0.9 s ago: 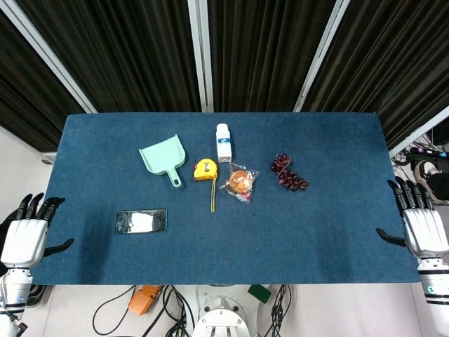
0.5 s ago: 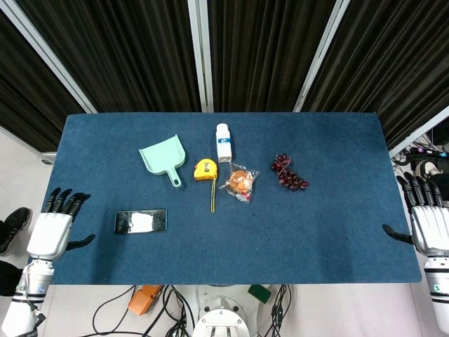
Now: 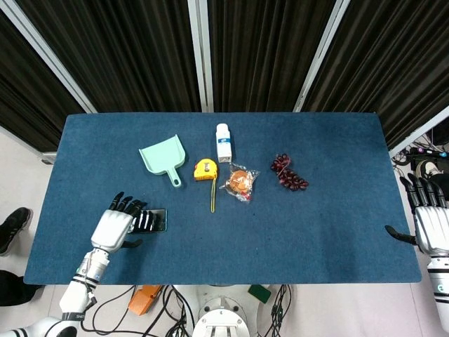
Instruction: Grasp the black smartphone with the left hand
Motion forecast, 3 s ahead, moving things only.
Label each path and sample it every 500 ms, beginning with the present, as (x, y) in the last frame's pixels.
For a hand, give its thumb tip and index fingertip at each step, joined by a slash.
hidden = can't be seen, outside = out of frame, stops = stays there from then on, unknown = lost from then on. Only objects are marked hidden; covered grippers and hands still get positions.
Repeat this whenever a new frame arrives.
smartphone with black screen and teal back: (141, 221) (141, 221) (141, 221) (141, 220) (142, 213) stops
left robot hand: (142, 241)/(147, 204) (145, 238)/(147, 206) (142, 235)/(141, 206) (140, 232)/(140, 206) (139, 218)/(140, 197) (140, 213)/(143, 197) (122, 199)/(126, 175)
right robot hand: (385, 227)/(400, 177) (386, 226)/(401, 178) (385, 227)/(400, 178) (386, 227)/(402, 179) (387, 229)/(403, 180) (389, 230)/(405, 182) (391, 231)/(410, 183)

